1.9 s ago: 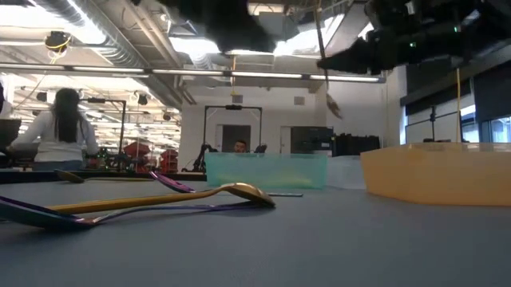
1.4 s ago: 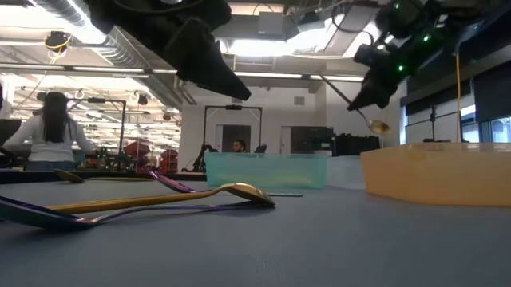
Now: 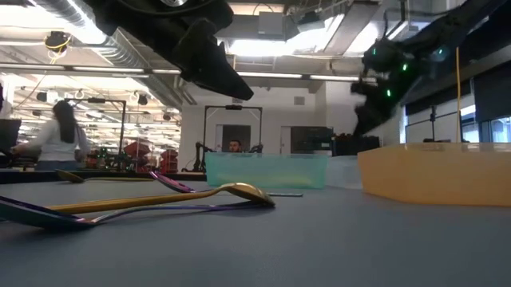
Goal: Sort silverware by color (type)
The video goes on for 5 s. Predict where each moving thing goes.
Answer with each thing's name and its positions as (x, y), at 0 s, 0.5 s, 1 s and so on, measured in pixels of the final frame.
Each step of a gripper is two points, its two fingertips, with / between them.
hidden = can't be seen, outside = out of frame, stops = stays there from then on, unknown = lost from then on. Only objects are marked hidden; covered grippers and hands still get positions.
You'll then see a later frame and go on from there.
gold spoon: (94, 178) (94, 178) (94, 178) (94, 178) (94, 178) (94, 178) (97, 178) (128, 156) (160, 129) (189, 97) (222, 76)
robot's left gripper: (250, 97)/(252, 96) (228, 104)/(236, 101) (171, 130)/(180, 132) (141, 146)/(150, 148) (124, 166)/(133, 169) (114, 181)/(123, 183) (122, 182)/(122, 182) (146, 155)/(147, 155) (182, 118)/(183, 117) (213, 82)/(213, 81) (237, 52)/(237, 50)
robot's right gripper: (349, 134)/(355, 132) (311, 79)/(310, 82) (320, 60)/(313, 65) (324, 64)/(315, 68) (326, 70)/(317, 73) (326, 71)/(317, 74) (326, 80)/(317, 83) (316, 89)/(311, 93) (315, 92)/(310, 96) (314, 90)/(310, 94) (312, 79)/(307, 86)

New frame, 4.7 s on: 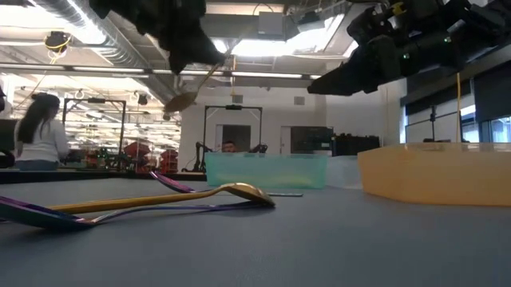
gold spoon: (203, 82) (236, 72) (263, 72) (270, 67) (271, 66) (277, 63) (296, 68) (315, 73) (334, 81) (353, 105) (362, 112)
robot's left gripper: (225, 62)/(225, 60) (253, 51)/(254, 49) (278, 50)/(278, 48) (281, 43)/(282, 42) (283, 38)/(283, 36) (284, 28)/(285, 27) (283, 32)/(285, 29) (246, 61)/(249, 57) (247, 84)/(250, 82) stops
robot's right gripper: (312, 85)/(308, 90) (312, 78)/(307, 85) (316, 72)/(307, 81) (310, 68)/(301, 77) (291, 50)/(285, 62) (263, 57)/(262, 63) (264, 56)/(264, 56) (291, 72)/(291, 72) (332, 92)/(332, 92) (352, 112)/(352, 112) (360, 119)/(360, 119)

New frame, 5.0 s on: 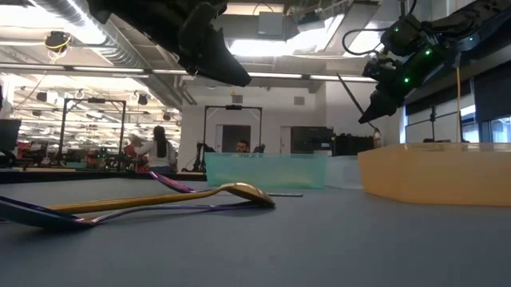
gold spoon: (362, 112) (360, 118) (361, 124) (368, 144) hidden hidden hidden hidden hidden hidden hidden
robot's left gripper: (247, 83)/(250, 81) (247, 83)/(250, 81) (247, 83)/(250, 81) (247, 83)/(250, 81) (247, 83)/(250, 80) (248, 83)/(251, 80) (248, 111)/(251, 106) (264, 106)/(272, 100) (245, 128)/(255, 120) (196, 174)/(205, 170) (181, 212)/(189, 213)
robot's right gripper: (360, 119)/(360, 119) (359, 127)/(359, 126) (361, 134)/(361, 133) (374, 158)/(374, 158) (373, 161)/(374, 160) (354, 136)/(360, 134) (316, 78)/(312, 80) (355, 7)/(332, 17) (442, 53)/(397, 67) outside/(488, 138) (508, 122)/(451, 124)

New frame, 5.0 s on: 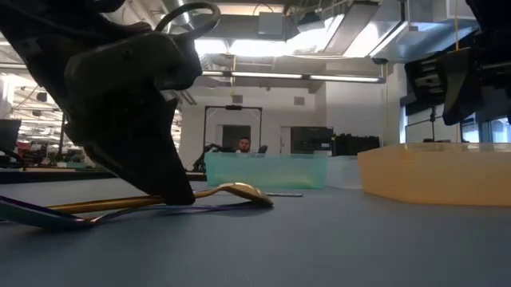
gold spoon: (161, 199) (156, 198) (179, 129) (196, 61) (180, 29) (170, 21) (185, 27) (223, 51) (270, 79) (288, 89) (301, 107)
robot's left gripper: (181, 212)/(189, 213) (184, 214)/(185, 214) (223, 145)/(224, 145) (269, 31)/(271, 28) outside outside outside outside (304, 16)/outside (230, 46)/(237, 42) (204, 102)/(203, 98)
robot's right gripper: (508, 122)/(451, 124) (503, 105)/(445, 109) (461, 30)/(413, 46) (412, 29)/(365, 46) (398, 1)/(353, 24) outside outside outside (337, 16)/(337, 16) (308, 49)/(308, 49) (315, 86)/(315, 86)

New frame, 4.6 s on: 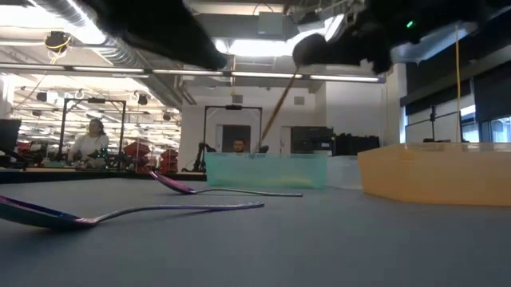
gold spoon: (289, 89) (304, 112) (310, 96) (323, 96) (340, 83) (355, 108) (369, 134) hidden hidden hidden hidden
teal plastic container: (266, 171) (270, 170) (273, 167) (283, 171) stops
robot's left gripper: (220, 66)/(226, 64) (206, 100)/(205, 95) (222, 106)/(219, 102) (223, 110)/(220, 106) (223, 108)/(219, 103) (222, 107)/(218, 101) (222, 89)/(217, 82) (211, 72)/(202, 59) (254, 53)/(246, 32) outside outside
robot's right gripper: (307, 59)/(307, 59) (317, 90)/(317, 89) (322, 73)/(322, 73) (327, 72)/(327, 72) (341, 56)/(341, 56) (374, 99)/(374, 98) (369, 116)/(370, 115) (355, 105)/(361, 103) (392, 69)/(384, 76) outside outside

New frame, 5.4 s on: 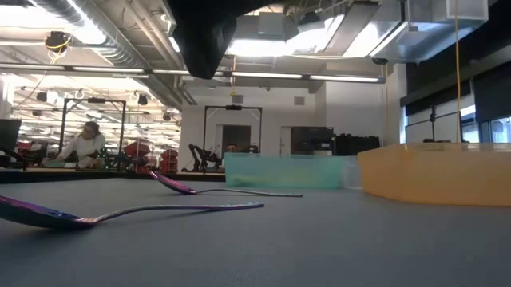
gold spoon: hidden hidden hidden (497, 104) (454, 99) (392, 71) (366, 86) (370, 115) (369, 143) hidden hidden
robot's left gripper: outside outside outside outside outside (352, 6)/outside (282, 46)/(282, 36) (262, 75)/(262, 69) (266, 87)/(268, 84) stops
robot's right gripper: outside outside outside outside outside (379, 71)/(379, 71) (358, 86)/(358, 86) (362, 106)/(362, 106) (356, 126)/(356, 126) (355, 148)/(355, 148) (355, 146)/(361, 143)

